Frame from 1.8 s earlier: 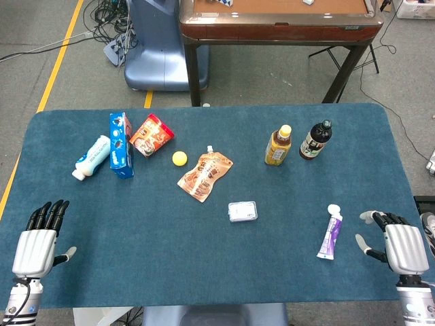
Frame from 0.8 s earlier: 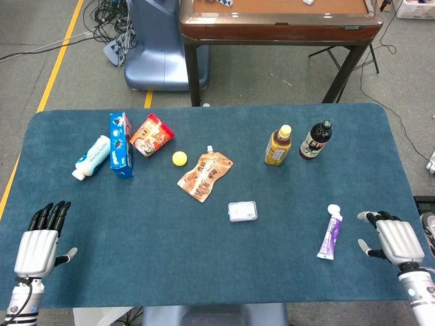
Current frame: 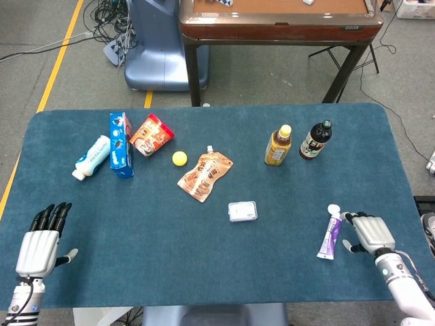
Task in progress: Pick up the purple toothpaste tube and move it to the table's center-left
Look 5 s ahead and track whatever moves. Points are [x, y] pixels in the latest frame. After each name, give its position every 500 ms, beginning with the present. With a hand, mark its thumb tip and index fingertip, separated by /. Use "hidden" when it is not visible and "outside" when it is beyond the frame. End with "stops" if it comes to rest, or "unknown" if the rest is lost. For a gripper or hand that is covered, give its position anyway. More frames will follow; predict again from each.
purple toothpaste tube: [331, 233] [325, 235] [304, 236] [304, 233] [298, 232] [296, 233] [294, 234] [293, 229] [291, 222] stops
left robot hand: [77, 250]/[71, 203] [75, 250]/[69, 203] [73, 251]/[65, 204] [74, 250]/[68, 203] [74, 250]/[67, 203] [73, 251]/[66, 204] [72, 251]/[66, 204] [72, 251]/[65, 204] [71, 251]/[64, 204] [70, 252]/[63, 205] [68, 253]/[60, 206]
right robot hand: [343, 240]/[341, 217] [329, 238]/[324, 215] [299, 238]/[292, 213] [308, 241]/[298, 214] [309, 245]/[294, 216] [303, 249]/[291, 217] [302, 249]/[292, 216] [305, 238]/[297, 206] [302, 230]/[293, 197] [295, 237]/[286, 205] [288, 231]/[281, 209]

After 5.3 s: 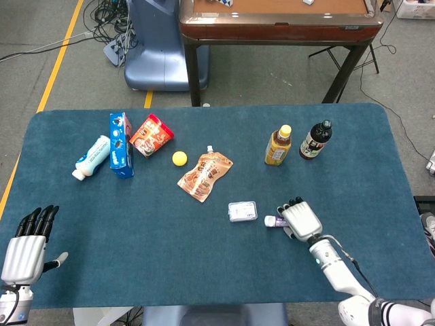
purple toothpaste tube: [290, 222] [285, 219] [266, 214] [233, 216] [214, 215] [204, 213] [200, 213] [196, 213] [192, 211] [190, 210] [191, 207]
left robot hand: [67, 253]/[58, 206] [69, 251]/[63, 204] [94, 238]/[100, 191] [122, 230]/[140, 192] [139, 235]/[163, 203] [150, 238]/[176, 208] [152, 239]/[178, 209] [152, 239]/[178, 209] [150, 240]/[175, 209] [148, 240]/[173, 208] [146, 241]/[171, 208]
right robot hand: [285, 228]/[278, 210] [281, 225]/[275, 209] [264, 221]/[254, 204] [235, 222]/[221, 207] [216, 219]/[202, 206] [207, 218]/[193, 205] [203, 217]/[189, 205] [199, 217]/[185, 203] [196, 216]/[183, 201] [195, 214]/[182, 199] [194, 211]/[181, 196]

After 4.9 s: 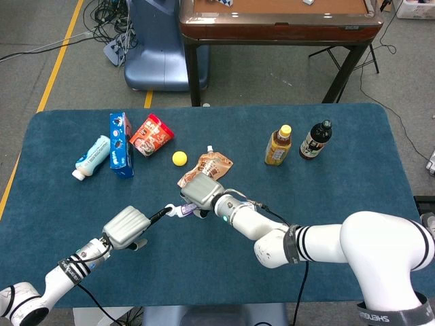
purple toothpaste tube: [190, 207] [192, 204] [190, 203] [194, 203] [186, 219] [162, 230] [144, 227] [139, 225] [138, 225] [147, 228] [175, 235]
left robot hand: [146, 240]/[171, 208] [145, 241]/[169, 211] [144, 239]/[166, 210] [124, 223]/[134, 182] [105, 195]/[109, 164] [116, 193]/[122, 162] [132, 195]/[137, 163] [139, 199]/[141, 164] [142, 201]/[144, 164] [139, 201]/[141, 163] [129, 203]/[128, 165]
right robot hand: [194, 211]/[181, 197] [194, 209]/[181, 194] [191, 208]/[179, 192] [196, 207]/[189, 192] [184, 223]/[179, 207] [160, 234]/[156, 218] [142, 231]/[139, 216] [136, 229]/[134, 214] [134, 229]/[134, 214] [145, 232]/[141, 216] [175, 241]/[165, 226]

